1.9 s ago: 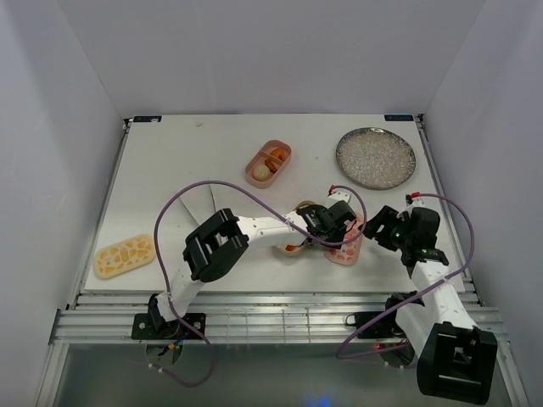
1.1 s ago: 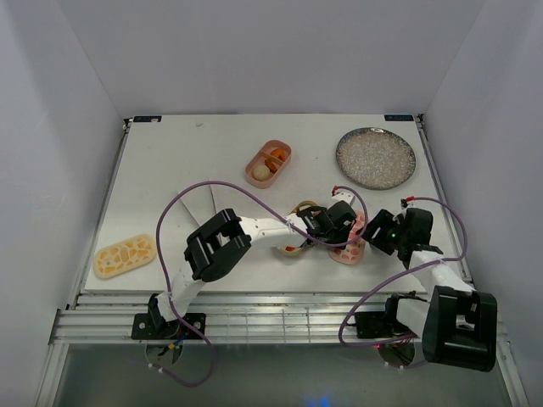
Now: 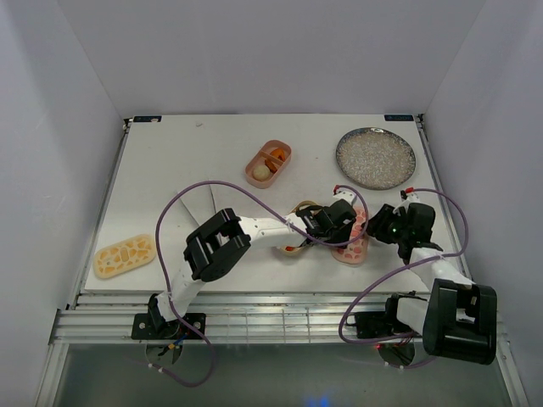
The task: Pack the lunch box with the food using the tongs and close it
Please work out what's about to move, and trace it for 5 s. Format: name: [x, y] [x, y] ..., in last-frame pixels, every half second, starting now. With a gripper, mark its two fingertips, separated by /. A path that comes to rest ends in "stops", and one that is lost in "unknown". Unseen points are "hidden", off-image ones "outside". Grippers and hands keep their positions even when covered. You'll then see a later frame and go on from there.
pink strawberry-patterned lid: [352, 236] [350, 235] [349, 235] [351, 243] [352, 249] [347, 249] [341, 250] [335, 252] [327, 253] [323, 256] [322, 260]
robot's left gripper: [334, 237]/[346, 242] [333, 238]/[345, 242] [332, 237]/[343, 241] [342, 242]/[350, 245] [339, 246]/[344, 248] [338, 249]/[338, 249] [335, 249]/[335, 249] [328, 250]/[328, 250] [322, 250]/[322, 250] [324, 246]/[324, 246] [304, 254]/[308, 256]
robot's right gripper: [362, 224]/[369, 226] [363, 228]/[365, 229] [363, 227]/[365, 227] [362, 223]/[362, 223] [359, 228]/[359, 228] [353, 232]/[356, 233] [350, 234]/[353, 234] [345, 238]/[348, 238] [336, 239]/[339, 239] [331, 239]/[334, 239] [336, 241]/[345, 243]

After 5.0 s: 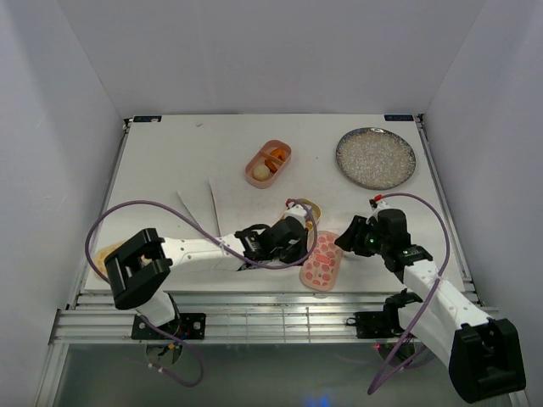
pink strawberry-patterned lid: [322, 260] [326, 260] [333, 259] [339, 258] [345, 255] [348, 254] [348, 256] [345, 260] [337, 269] [347, 244] [343, 210]
robot's left gripper: [304, 254]/[308, 256] [290, 264]/[303, 268] [309, 261]/[321, 264] [324, 260]/[328, 261] [328, 257]/[331, 258] [333, 257]/[334, 257] [330, 259]/[330, 259] [325, 260]/[325, 260] [326, 257]/[326, 257] [323, 254]/[326, 255] [288, 146]/[310, 148]
robot's right gripper: [336, 241]/[345, 243] [338, 242]/[351, 245] [338, 242]/[354, 246] [341, 243]/[358, 249] [338, 235]/[354, 238] [337, 231]/[351, 233] [337, 235]/[348, 236] [341, 240]/[350, 242] [335, 268]/[341, 270] [349, 259]/[351, 260] [339, 193]/[340, 193]

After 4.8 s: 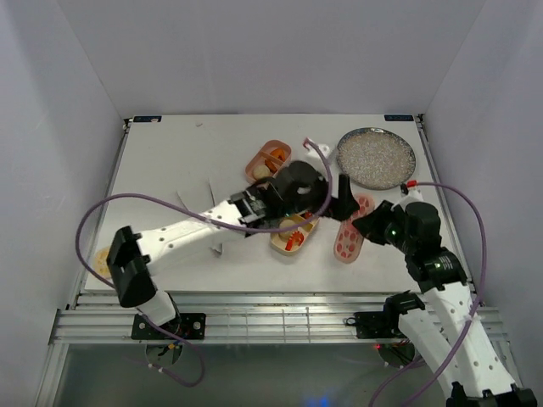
pink strawberry-patterned lid: [354, 228] [322, 175] [311, 165] [311, 166] [311, 168] [304, 161] [288, 144] [275, 155] [264, 167] [264, 165] [268, 160]
robot's left gripper: [330, 195]/[356, 204] [274, 145]/[288, 148] [286, 156]/[292, 159] [282, 150]/[290, 154] [284, 152]/[291, 157] [292, 160]/[293, 161] [278, 138]/[278, 138] [255, 140]/[255, 140] [253, 157]/[254, 157] [255, 155]/[255, 155] [258, 155]/[258, 155]
robot's right gripper: [353, 221]/[355, 222] [323, 169]/[324, 169] [314, 159]/[314, 159] [316, 162]/[316, 161] [313, 162]/[313, 162] [306, 164]/[307, 164] [303, 174]/[309, 173] [310, 197]/[321, 194] [311, 201]/[323, 198] [303, 172]/[318, 173] [285, 162]/[296, 162]

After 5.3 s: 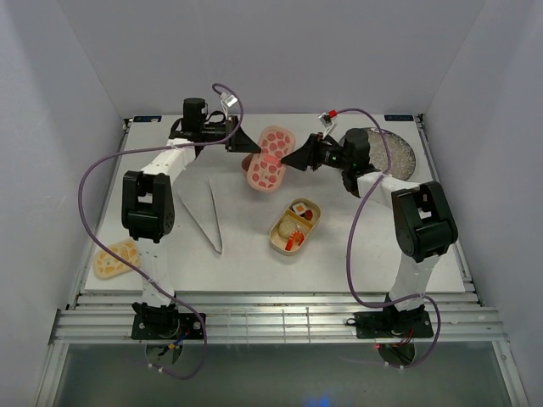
pink strawberry-patterned lid: [271, 159] [285, 173] [307, 166] [310, 169] [312, 171] [307, 182] [301, 193] [276, 202] [255, 199] [254, 201] [254, 203]
pink lunch box with food: [265, 159] [265, 159] [265, 159] [265, 158] [263, 158] [259, 184] [254, 206] stops
robot's left gripper: [261, 150]/[261, 150] [263, 153]/[268, 152] [242, 141]/[252, 141] [242, 158]/[251, 158] [244, 166]/[244, 166] [248, 199]/[248, 199] [233, 215]/[233, 215] [228, 212]/[242, 211] [214, 167]/[230, 163] [220, 189]/[234, 185] [221, 192]/[235, 187]
robot's right gripper: [281, 159]/[287, 157] [284, 167]/[285, 167] [313, 156]/[314, 156] [317, 160]/[318, 159] [316, 162]/[316, 162] [309, 171]/[310, 171] [302, 184]/[302, 184] [278, 193]/[278, 193] [257, 187]/[257, 187] [255, 189]/[258, 190] [258, 192]/[268, 195]

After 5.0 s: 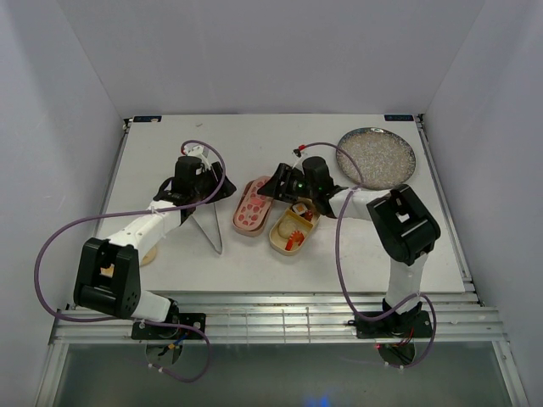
robot's left gripper: [221, 192]/[235, 187] [220, 193]/[234, 188] [221, 193]/[235, 189] [222, 199]/[236, 195] [225, 196]/[237, 193] [238, 179]/[250, 178] [237, 184]/[249, 183] [248, 181]/[260, 181] [253, 201]/[265, 201] stops
robot's right gripper: [258, 191]/[268, 194] [263, 185]/[274, 186] [268, 194]/[275, 194] [269, 197]/[273, 198] [273, 194]/[274, 195] [268, 179]/[268, 179] [266, 188]/[266, 188] stops

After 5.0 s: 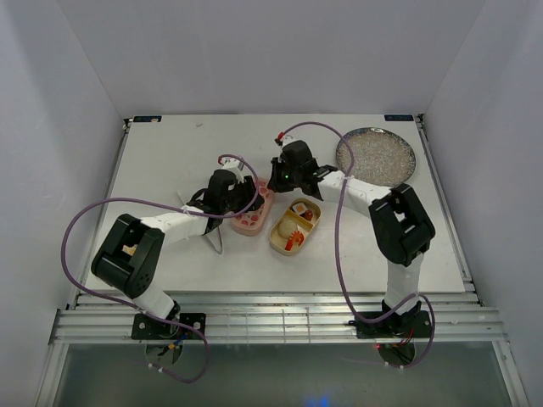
robot's left gripper: [250, 200]/[262, 200] [250, 201]/[261, 200] [239, 201]/[251, 200] [230, 205]/[241, 202] [228, 204]/[239, 202] [220, 202]/[237, 198] [143, 179]/[162, 156] [104, 256]/[102, 228] [99, 270]/[93, 244] [95, 277]/[91, 252] [101, 271]/[98, 246]
robot's right gripper: [269, 187]/[269, 187] [269, 192]/[269, 192] [268, 188]/[268, 188] [267, 196]/[267, 196] [262, 193]/[262, 193] [262, 197]/[262, 197] [269, 183]/[269, 183] [278, 200]/[278, 200] [280, 205]/[280, 205] [272, 207]/[286, 200] [273, 205]/[288, 197]

